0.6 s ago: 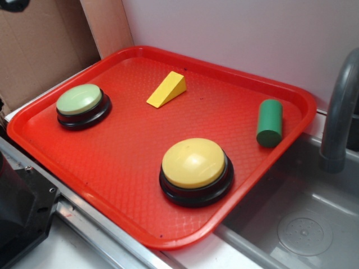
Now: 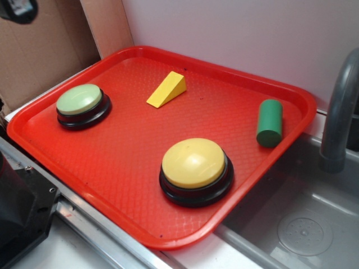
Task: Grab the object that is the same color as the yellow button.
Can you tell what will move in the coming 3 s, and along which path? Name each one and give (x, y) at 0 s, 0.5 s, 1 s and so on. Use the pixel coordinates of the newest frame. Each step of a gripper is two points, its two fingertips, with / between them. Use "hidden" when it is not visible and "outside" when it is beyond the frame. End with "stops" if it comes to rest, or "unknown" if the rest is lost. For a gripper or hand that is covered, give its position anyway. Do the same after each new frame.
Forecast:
yellow wedge block: (168, 90) (168, 90) (168, 90) (168, 90) (161, 82) (145, 62) (128, 43)
robot's right gripper: (5, 11)/(33, 21) (87, 29)/(119, 47) (149, 55)/(179, 70) (159, 77)/(186, 90) (162, 88)/(187, 99) (162, 94)/(180, 102) (135, 49)/(156, 54)

